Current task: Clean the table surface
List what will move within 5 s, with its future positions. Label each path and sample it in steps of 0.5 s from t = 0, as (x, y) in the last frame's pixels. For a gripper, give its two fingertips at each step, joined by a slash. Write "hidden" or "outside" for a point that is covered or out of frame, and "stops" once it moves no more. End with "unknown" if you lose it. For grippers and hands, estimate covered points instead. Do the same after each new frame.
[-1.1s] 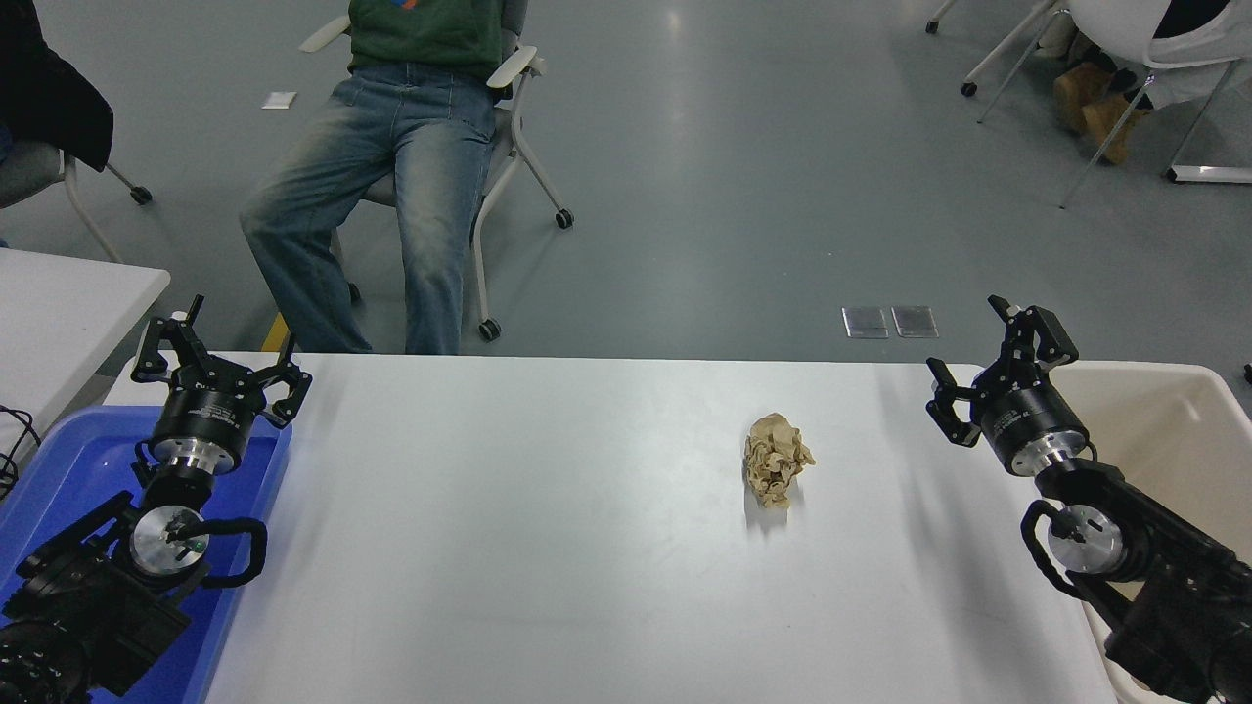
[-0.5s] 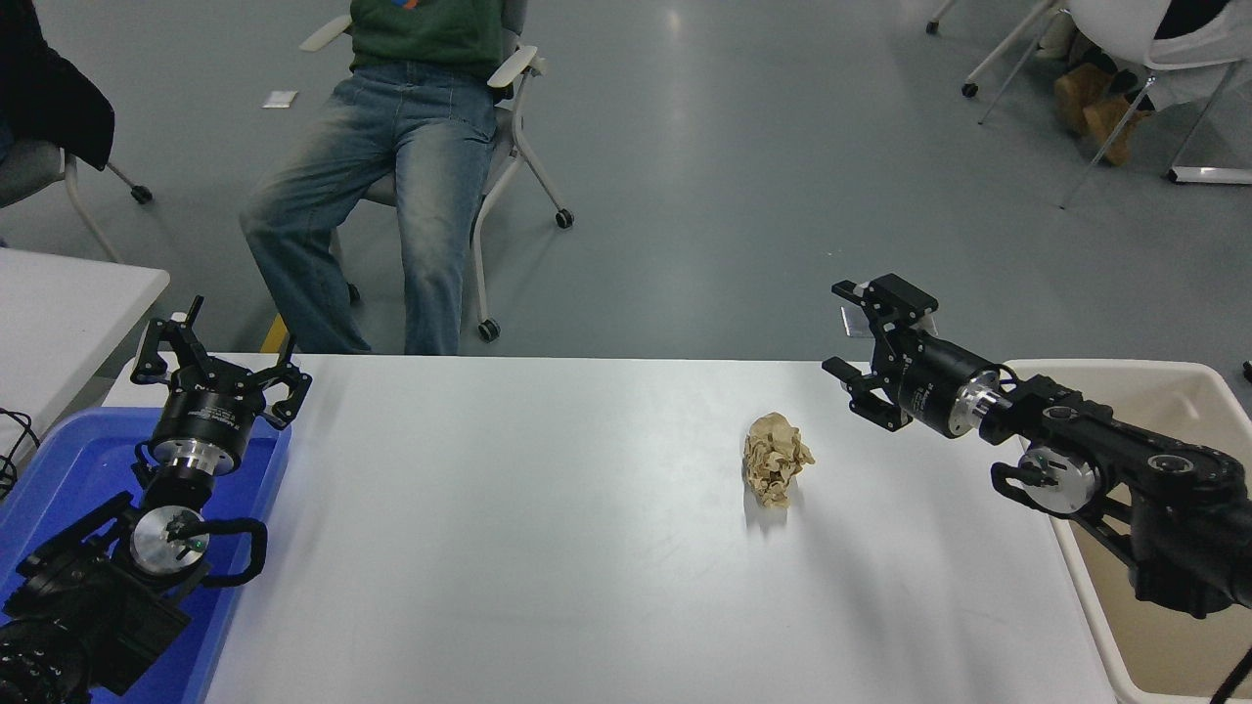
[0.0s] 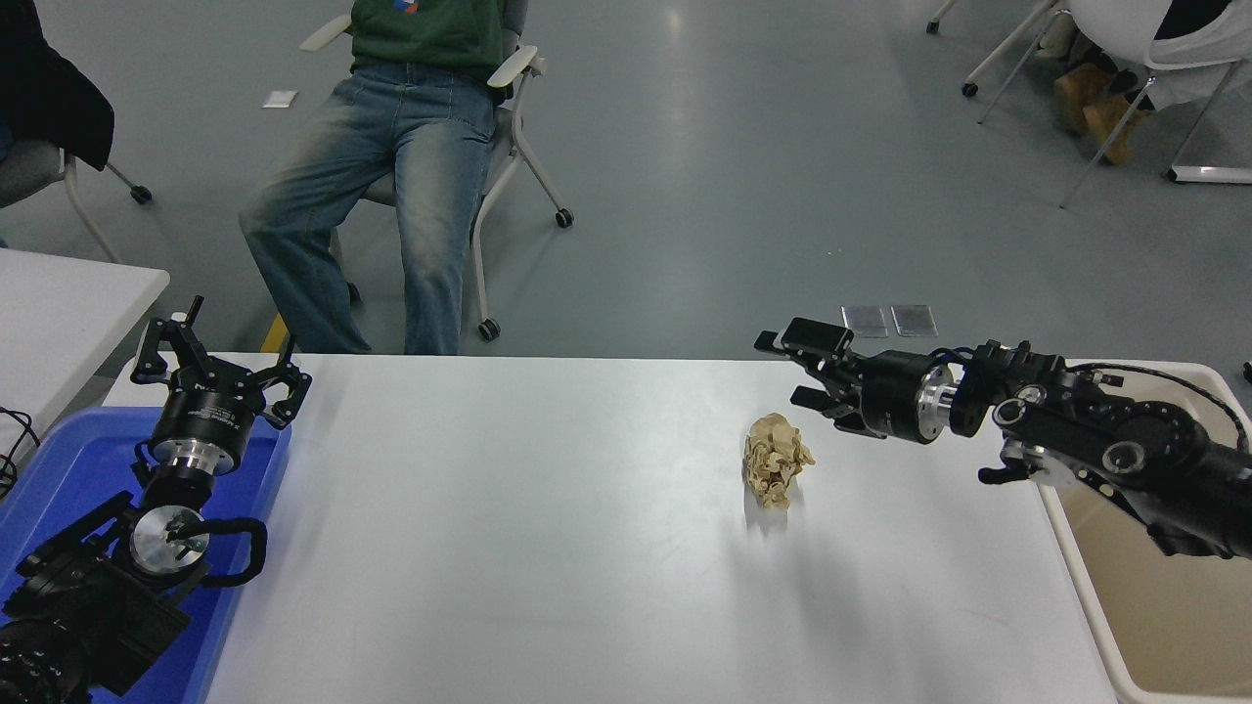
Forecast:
crumpled brown paper ball: (777, 460) (777, 460) (777, 460) (777, 460) (777, 460) (777, 460) (775, 459) (766, 448) (759, 435) (798, 393) (880, 347)
robot's right gripper: (748, 348)/(782, 393) (711, 417)/(771, 424) (727, 400)/(797, 400) (738, 416)/(809, 418) (741, 436)/(811, 443) (741, 445)/(810, 452) (769, 448)/(769, 448) (752, 439)/(752, 439) (745, 430)/(745, 430) (792, 378)/(792, 378) (876, 329)/(876, 329)

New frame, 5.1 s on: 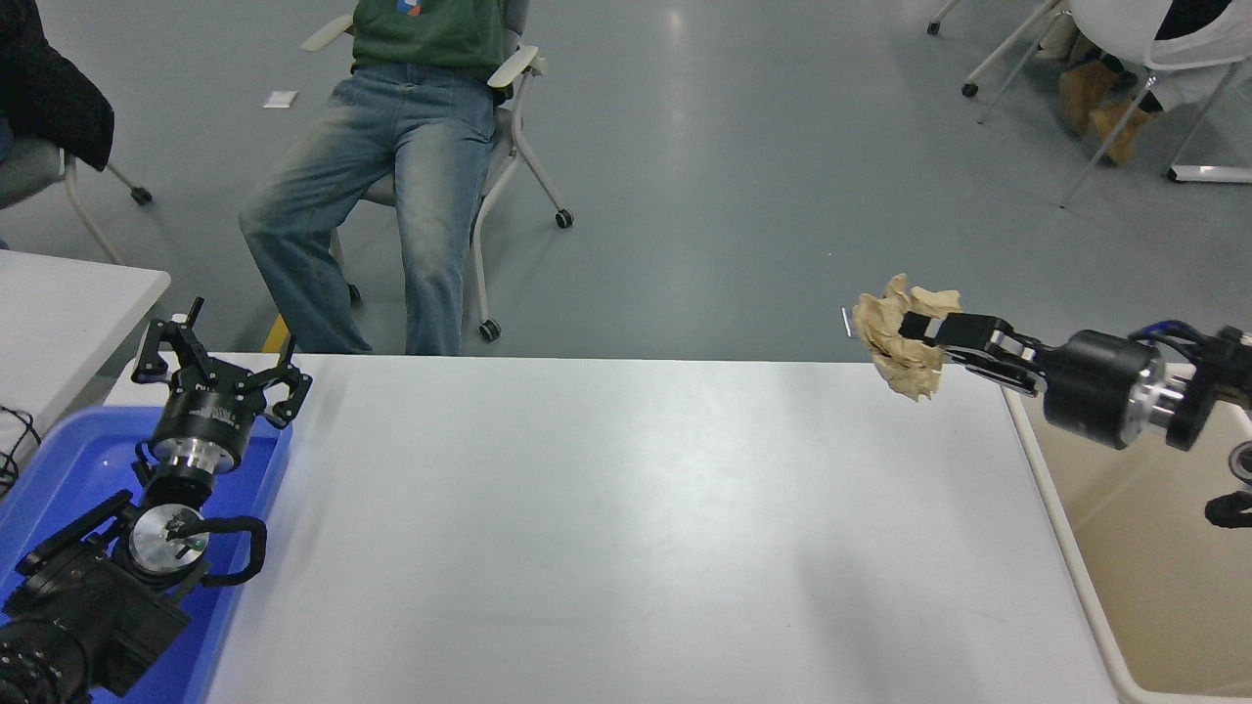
crumpled brown paper ball: (902, 336) (1061, 295) (1206, 319) (1225, 417) (1217, 481) (1206, 493) (1159, 521) (1101, 555) hidden hidden hidden
robot's right gripper: (904, 320)/(904, 320) (1069, 268)/(1069, 268) (1228, 307)/(1228, 307) (1241, 429)/(1241, 429) (1237, 474)/(1237, 474) (1226, 488)/(1226, 488) (1215, 456)/(1242, 526) (1233, 449)/outside outside outside/(1239, 301) (1118, 199)/(1047, 261)

